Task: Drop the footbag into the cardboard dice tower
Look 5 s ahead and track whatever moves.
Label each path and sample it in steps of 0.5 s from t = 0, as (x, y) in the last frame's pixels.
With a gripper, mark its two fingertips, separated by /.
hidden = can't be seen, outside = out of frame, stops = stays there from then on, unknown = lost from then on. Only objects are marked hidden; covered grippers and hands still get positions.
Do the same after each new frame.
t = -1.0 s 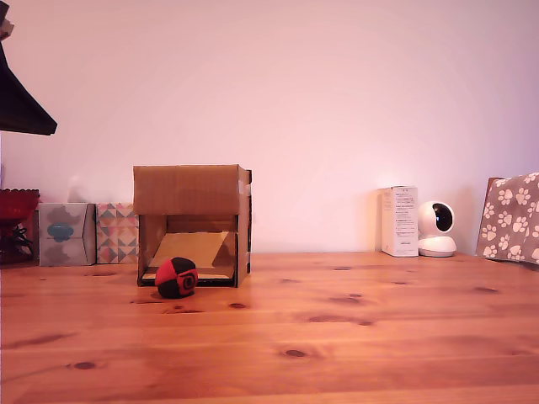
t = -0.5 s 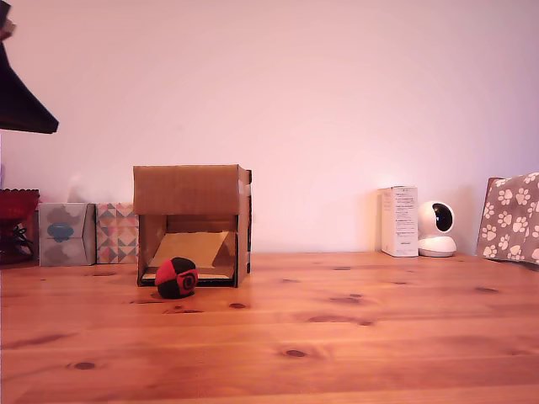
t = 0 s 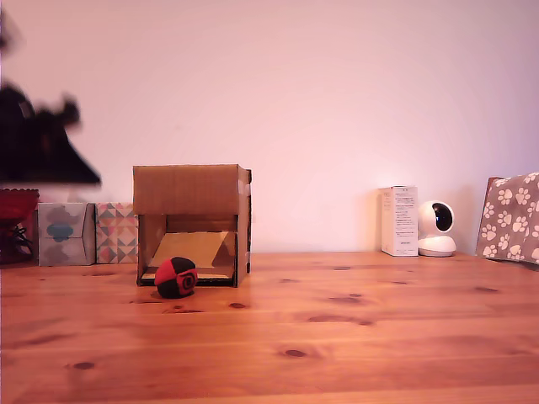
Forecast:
red and black footbag: (176, 278) (176, 278) (176, 278) (175, 277) (174, 277) (153, 238) (141, 155) (170, 142) (200, 129) (203, 141) (180, 270)
gripper: (101, 188)/(101, 188) (123, 244)/(126, 244) (146, 231)/(188, 226) (159, 275)/(202, 270) (169, 284)/(182, 283) (155, 248)/(162, 247) (140, 163)/(147, 161) (167, 82)/(173, 81) (200, 132)/(205, 130) (198, 139)/(214, 136) (197, 140)/(203, 139)

